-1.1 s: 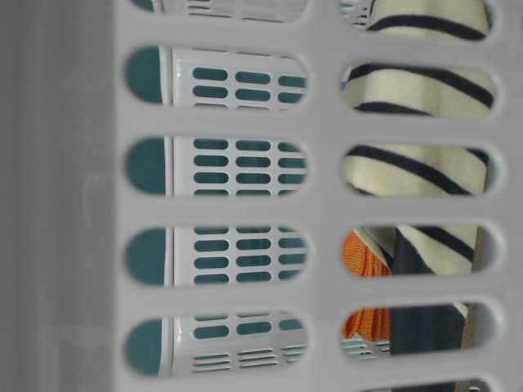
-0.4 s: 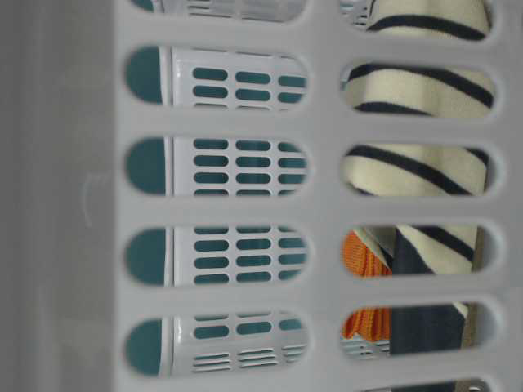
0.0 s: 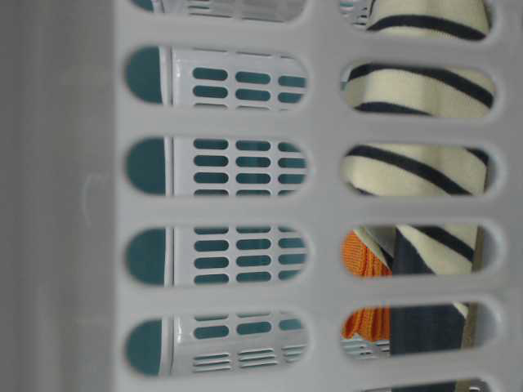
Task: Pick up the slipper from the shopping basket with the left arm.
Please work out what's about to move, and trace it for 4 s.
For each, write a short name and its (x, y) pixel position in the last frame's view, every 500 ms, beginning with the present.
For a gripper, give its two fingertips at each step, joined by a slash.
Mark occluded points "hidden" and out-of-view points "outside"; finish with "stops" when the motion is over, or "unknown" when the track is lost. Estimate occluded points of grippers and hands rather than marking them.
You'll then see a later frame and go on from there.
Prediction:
cream and navy striped slipper: (425, 188) (425, 188) (425, 188) (430, 188) (423, 192) (290, 216) (94, 249) (98, 253) (102, 253)
left gripper: outside (208, 150)/(205, 143) (256, 148)/(254, 142) (428, 157)/(420, 146) (445, 160)/(438, 150) outside outside outside outside

